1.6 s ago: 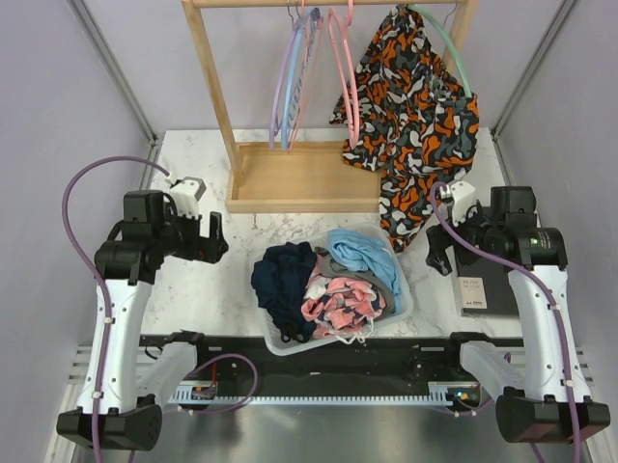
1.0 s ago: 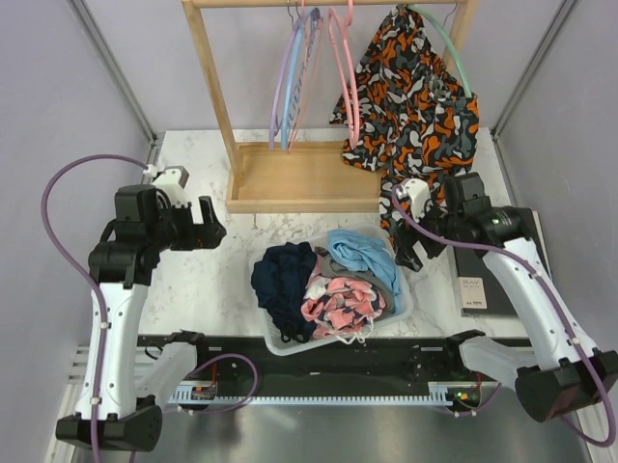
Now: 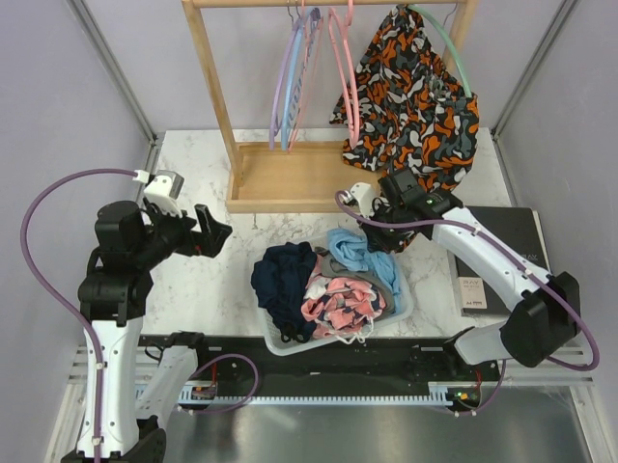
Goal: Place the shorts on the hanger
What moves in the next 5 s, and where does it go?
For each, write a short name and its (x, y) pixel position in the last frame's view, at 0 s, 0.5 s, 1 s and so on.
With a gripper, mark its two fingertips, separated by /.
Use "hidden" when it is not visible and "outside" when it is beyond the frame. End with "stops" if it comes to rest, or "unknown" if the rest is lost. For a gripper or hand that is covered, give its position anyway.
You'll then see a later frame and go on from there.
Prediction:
light blue shorts: (367, 259) (367, 244) (367, 229) (359, 247) (350, 272) (343, 284) (349, 283) (356, 282) (350, 287) (346, 291) (346, 291)
robot's left gripper: (197, 220)/(230, 227) (202, 219)/(233, 226) (215, 217)/(242, 230) (239, 199)/(256, 223) (273, 249)/(279, 272) (291, 280)/(290, 311) (322, 296)/(317, 329) (339, 304)/(343, 330) (311, 333)/(311, 333) (299, 345)/(299, 345) (296, 345)/(296, 345)
robot's right gripper: (371, 249)/(371, 249) (370, 221)/(370, 221) (371, 185)/(371, 185) (368, 149)/(368, 149) (356, 264)/(356, 264) (373, 318)/(371, 286) (367, 273)/(373, 240) (362, 227)/(377, 208) (356, 219)/(370, 202) (323, 224)/(334, 205) (326, 244)/(334, 223)

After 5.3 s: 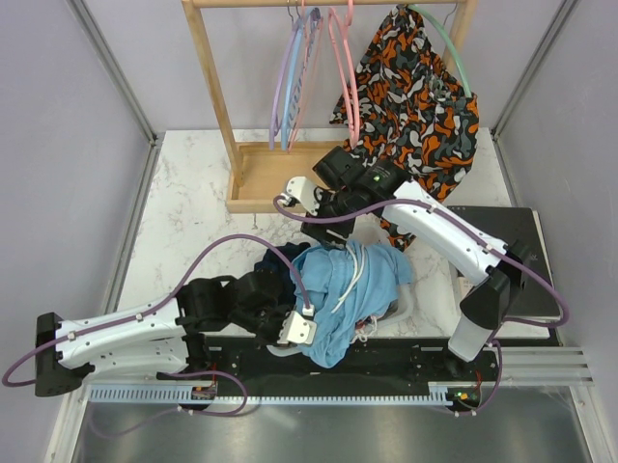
light blue shorts: (346, 291) (346, 291) (347, 273) (365, 210) (363, 188) (348, 234) (335, 283) (331, 289) stops
thick pink plastic hanger: (346, 72) (346, 72) (346, 72) (346, 72) (346, 72) (346, 72) (346, 72) (346, 72) (346, 72) (346, 72) (360, 72)
robot's left gripper: (296, 344)/(296, 344) (294, 343)/(294, 343) (291, 313)/(291, 313) (291, 202)/(291, 202) (257, 135)/(257, 135) (273, 207)/(273, 207) (266, 301)/(266, 301) (270, 304)/(262, 337) (249, 191)/(273, 224) (219, 180)/(253, 206) (218, 191)/(250, 219)
robot's right gripper: (326, 248)/(332, 226) (333, 245)/(335, 235) (350, 206)/(350, 206) (440, 99)/(440, 99) (502, 70)/(502, 70) (418, 145)/(418, 145) (380, 247)/(380, 247) (377, 285)/(389, 251) (376, 162)/(415, 136) (331, 93)/(374, 81) (341, 86)/(368, 80)

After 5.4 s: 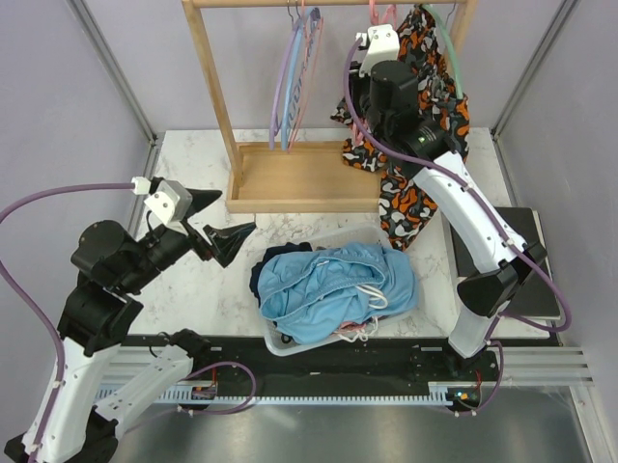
thick pink plastic hanger: (373, 71) (364, 70) (355, 69) (356, 68) (357, 66) (357, 64) (364, 66) (376, 91) (384, 159) (356, 236) (341, 257)
robot's left gripper: (224, 192)/(255, 221) (230, 191)/(260, 220) (235, 189)/(265, 218) (235, 188)/(264, 218) (234, 189)/(263, 219) (234, 189)/(263, 219) (235, 189)/(264, 219) (238, 190)/(267, 219) (248, 226)/(270, 257) (246, 244)/(263, 282) (263, 245)/(270, 272)
robot's right gripper: (350, 86)/(367, 83) (349, 73)/(367, 69) (370, 56)/(370, 56) (355, 83)/(390, 75) (370, 99)/(382, 96) (373, 103)/(374, 102) (374, 103)/(375, 103) (397, 119)/(397, 119) (420, 202)/(421, 202) (427, 276)/(427, 275) (413, 271)/(413, 270)

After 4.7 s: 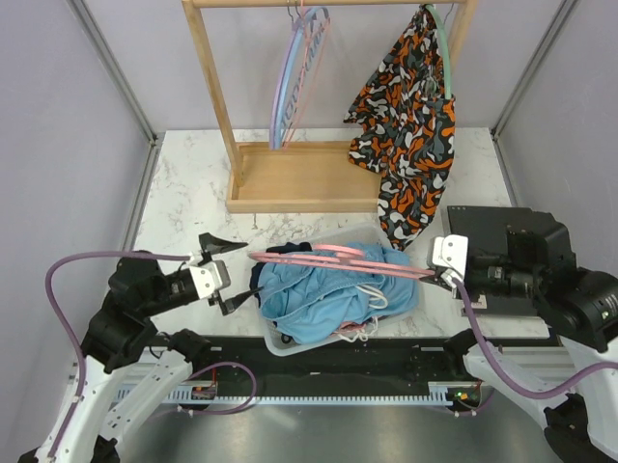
thick pink plastic hanger: (341, 261) (342, 255) (339, 238) (353, 241) (373, 242) (385, 249) (393, 256) (383, 253) (372, 251) (361, 255) (343, 257)
robot's left gripper: (249, 245)/(263, 284) (272, 255)/(274, 265) (276, 259)/(276, 260) (275, 259)/(276, 259) (264, 258)/(272, 285) (269, 266)/(278, 293) (265, 284)/(268, 296) (269, 272)/(269, 272) (273, 254)/(273, 254) (278, 247)/(278, 247) (277, 235)/(290, 268)
robot's right gripper: (420, 275)/(420, 274) (411, 270)/(411, 269) (384, 252)/(384, 218) (351, 246)/(350, 228) (370, 238)/(370, 238) (400, 247)/(400, 247) (400, 255)/(400, 255) (393, 257)/(393, 257) (370, 245)/(370, 245) (353, 252)/(353, 252) (334, 253)/(334, 253)

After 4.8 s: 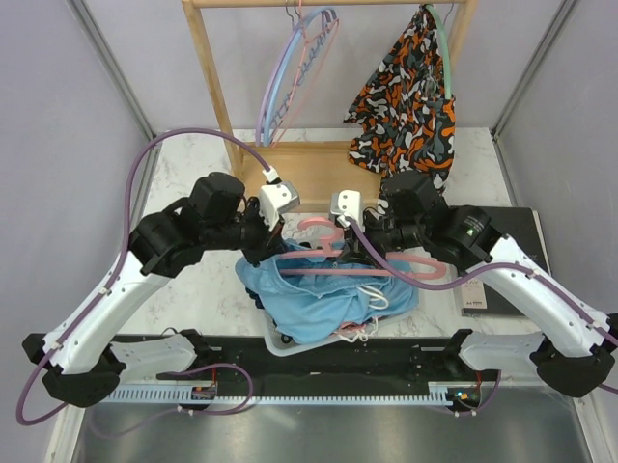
light blue shorts: (327, 287) (327, 289) (326, 289) (328, 290) (329, 290) (330, 290) (330, 290) (330, 290) (329, 289) (325, 280) (323, 271)
thick pink plastic hanger: (344, 258) (341, 256) (339, 256) (338, 265) (337, 275) (339, 285) (337, 278) (330, 265) (321, 258) (317, 245) (320, 225)
robot's left gripper: (287, 248)/(287, 248) (261, 228)/(270, 267) (268, 245)/(267, 270) (278, 261)/(278, 262) (275, 273)/(275, 276) (274, 276)/(274, 279) (276, 276)/(276, 279) (262, 265)/(262, 268) (250, 264)/(251, 267) (254, 261)/(255, 264) (268, 241)/(268, 244)
robot's right gripper: (338, 257)/(338, 257) (336, 252)/(336, 252) (336, 254)/(336, 254) (331, 259)/(331, 249) (356, 225)/(375, 187) (369, 257)/(386, 237) (377, 264)/(382, 257) (393, 245)/(393, 245) (402, 241)/(402, 241) (408, 220)/(408, 220) (398, 207)/(400, 203)

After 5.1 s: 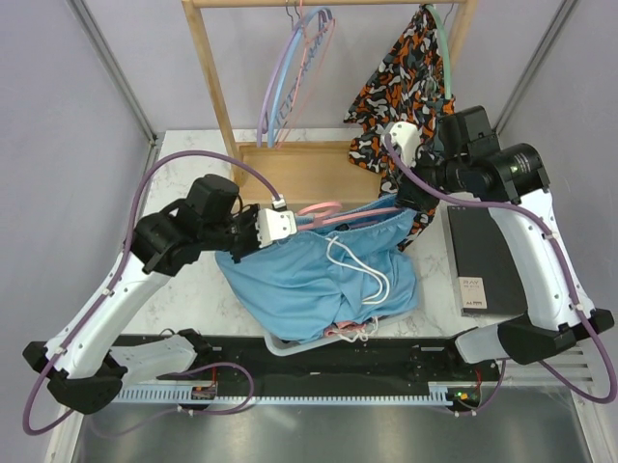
light blue shorts: (323, 270) (323, 272) (323, 274) (321, 277) (324, 276) (337, 271) (340, 268) stops
thick pink plastic hanger: (321, 223) (323, 224) (325, 227) (324, 232) (329, 229) (347, 221) (351, 218) (351, 217) (351, 219) (349, 220) (352, 215)
robot's left gripper: (270, 240)/(270, 243) (273, 242)/(274, 245) (276, 248)/(276, 250) (273, 249)/(274, 252) (262, 238)/(265, 247) (249, 238)/(256, 256) (244, 238)/(255, 260) (268, 214)/(278, 246) (285, 216)/(289, 237) (284, 222)/(284, 222) (259, 222)/(259, 222)
robot's right gripper: (395, 203)/(396, 201) (381, 201)/(393, 173) (348, 229)/(349, 203) (336, 228)/(336, 228) (342, 224)/(342, 224) (361, 221)/(361, 221) (367, 215)/(367, 215) (364, 217)/(364, 217) (359, 219)/(359, 219) (358, 219)/(358, 219) (364, 216)/(364, 216)

